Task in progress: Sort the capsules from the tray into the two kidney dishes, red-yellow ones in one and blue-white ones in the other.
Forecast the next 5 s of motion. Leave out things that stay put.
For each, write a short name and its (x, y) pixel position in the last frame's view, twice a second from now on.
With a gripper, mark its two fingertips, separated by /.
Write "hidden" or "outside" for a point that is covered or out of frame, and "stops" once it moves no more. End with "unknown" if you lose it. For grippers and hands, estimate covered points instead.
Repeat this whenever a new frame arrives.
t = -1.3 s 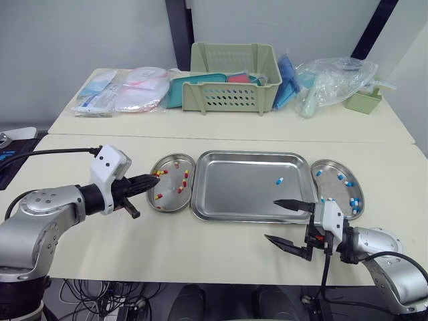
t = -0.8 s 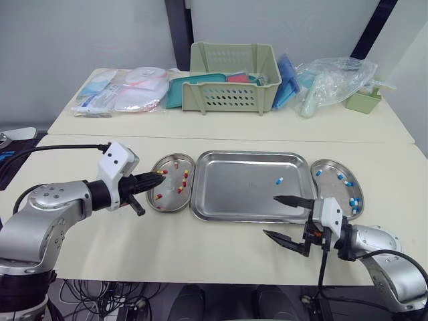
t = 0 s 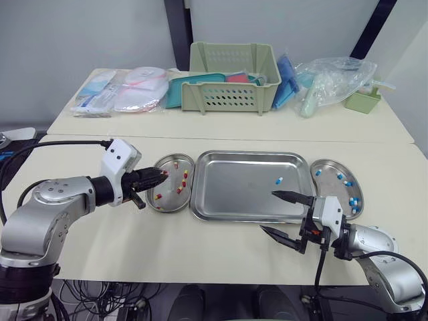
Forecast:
red-yellow capsule: (165, 174) (160, 185) (156, 197) (154, 201) stops
left gripper: (165, 171)/(169, 176) (157, 170)/(167, 178) (148, 168)/(166, 181) (122, 182)/(146, 195) (85, 206)/(112, 217) (115, 211)/(139, 229) (176, 205)/(193, 233) (180, 204)/(197, 233) (183, 204)/(201, 232) (185, 206)/(203, 234) (189, 205)/(206, 234)
right gripper: (271, 193)/(259, 225) (273, 193)/(261, 226) (274, 194)/(262, 227) (320, 198)/(303, 226) (395, 204)/(371, 224) (424, 214)/(397, 230) (414, 222)/(390, 241) (376, 216)/(356, 240) (338, 206)/(321, 231) (303, 182)/(282, 194) (286, 174)/(272, 183)

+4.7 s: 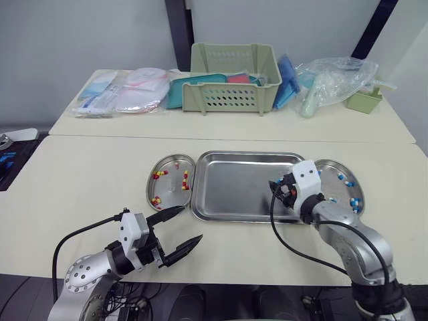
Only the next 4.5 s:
blue-white capsule: (279, 181) hidden hidden hidden hidden hidden hidden (326, 195) stops
left gripper: (185, 207)/(203, 235) (189, 205)/(206, 233) (189, 203)/(208, 231) (189, 201)/(209, 229) (194, 204)/(210, 235) (200, 206)/(213, 240) (204, 203)/(217, 238) (204, 198)/(218, 233) (156, 182)/(177, 207) (94, 181)/(120, 197)
right gripper: (292, 173)/(269, 181) (285, 175)/(273, 182) (282, 177)/(274, 182) (280, 178)/(275, 182) (285, 170)/(281, 173) (307, 166)/(299, 169) (340, 170)/(324, 175) (364, 170)/(339, 180) (377, 171)/(352, 193) (399, 186)/(382, 213)

